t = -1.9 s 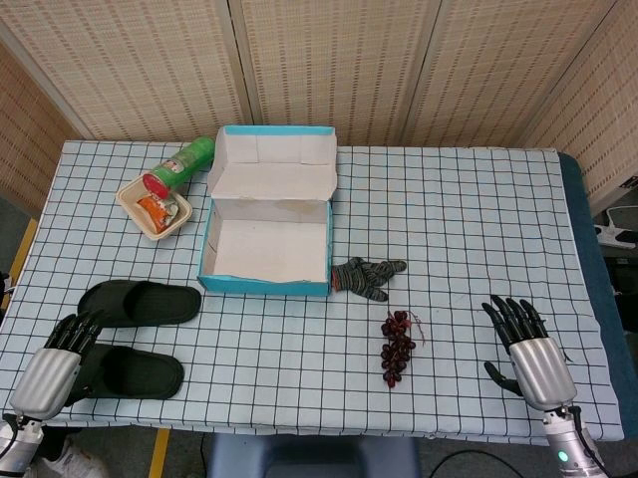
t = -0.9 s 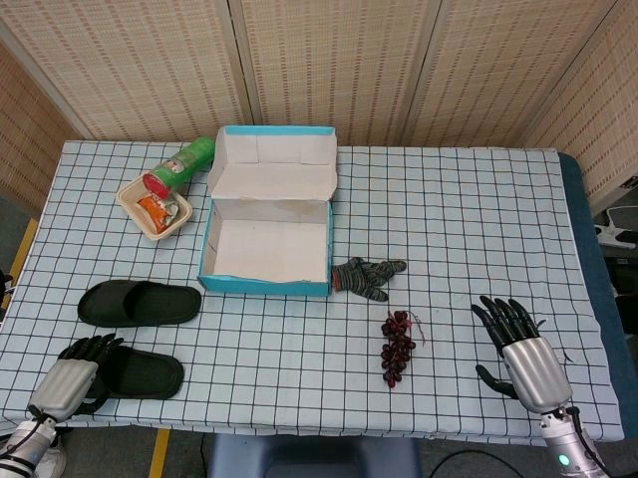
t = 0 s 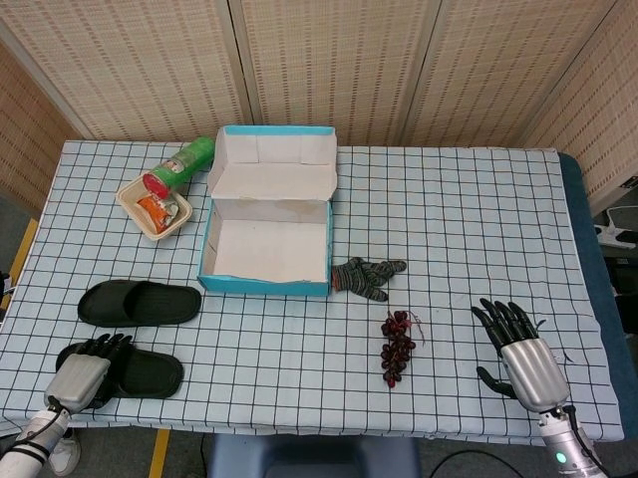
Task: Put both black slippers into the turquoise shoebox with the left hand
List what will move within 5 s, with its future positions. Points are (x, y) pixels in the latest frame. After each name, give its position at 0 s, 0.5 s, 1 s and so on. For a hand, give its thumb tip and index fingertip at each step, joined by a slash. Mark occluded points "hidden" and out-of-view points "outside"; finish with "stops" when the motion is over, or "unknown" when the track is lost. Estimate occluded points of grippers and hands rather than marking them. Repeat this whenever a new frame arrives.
black slipper: (120, 370) (122, 368) (125, 348) (173, 314) (253, 266) (302, 231) (296, 223) (281, 232) (267, 235) (262, 240) (270, 245)
left robot hand: (112, 390)/(132, 338) (114, 384)/(123, 346) (116, 368)/(127, 325) (159, 333)/(173, 289) (234, 283)/(253, 239) (283, 247)/(305, 204) (280, 239)/(299, 198) (269, 246)/(287, 208) (259, 250)/(274, 212) (257, 256)/(272, 218) (264, 262)/(281, 218)
right robot hand: (477, 368)/(473, 308) (477, 369)/(473, 309) (477, 371)/(473, 310) (479, 369)/(475, 308) (485, 364)/(483, 303) (493, 358)/(494, 297) (494, 359)/(494, 297) (493, 361)/(491, 299) (490, 364)/(488, 302) stops

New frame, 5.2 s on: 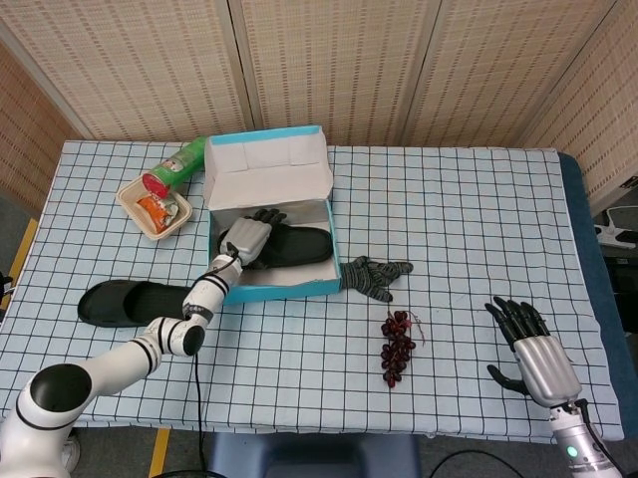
black slipper: (140, 304) (140, 304) (140, 304) (140, 304) (140, 304) (139, 304) (139, 302) (137, 297) (130, 284) (157, 275) (228, 273)
left robot hand: (267, 264)/(286, 215) (261, 247)/(274, 196) (180, 308)/(199, 252) (148, 326)/(161, 275) (135, 328)/(146, 279) (126, 329)/(136, 280) (124, 325)/(132, 279) (120, 320)/(128, 277) (113, 309)/(118, 267) (136, 302)/(143, 256) (198, 298)/(214, 249)
right robot hand: (489, 366)/(486, 305) (489, 368)/(486, 307) (484, 369)/(481, 308) (468, 361)/(461, 297) (462, 362)/(453, 298) (464, 365)/(455, 301) (464, 367)/(454, 303) (462, 369)/(451, 306) (460, 371)/(449, 308) (459, 373)/(447, 310) (458, 375)/(445, 313)

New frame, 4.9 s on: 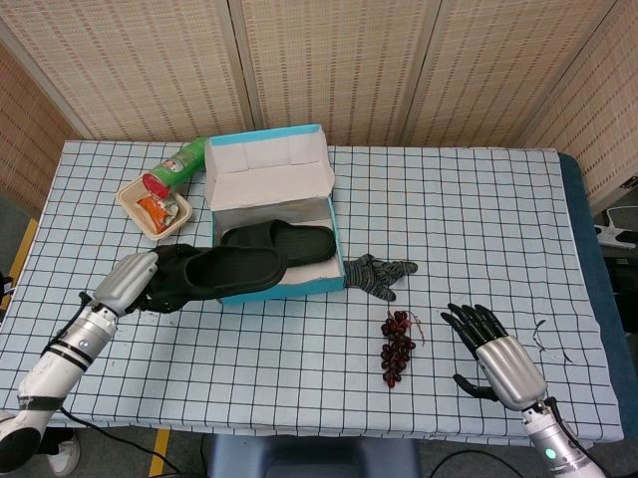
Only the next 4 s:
black slipper: (212, 275) (291, 268) (293, 265) (276, 270) (267, 278) (265, 282) (276, 278) (284, 269) (284, 269)
left robot hand: (183, 302)/(197, 251) (258, 283)/(278, 240) (263, 282)/(285, 238) (248, 284)/(269, 246) (244, 289)/(261, 254) (242, 292)/(259, 259) (254, 289)/(272, 250) (254, 267)/(273, 228) (205, 251)/(217, 202)
right robot hand: (456, 375)/(442, 314) (467, 372)/(458, 310) (471, 369)/(463, 308) (472, 369)/(464, 308) (472, 371)/(464, 309) (471, 372)/(463, 311) (471, 373)/(462, 312) stops

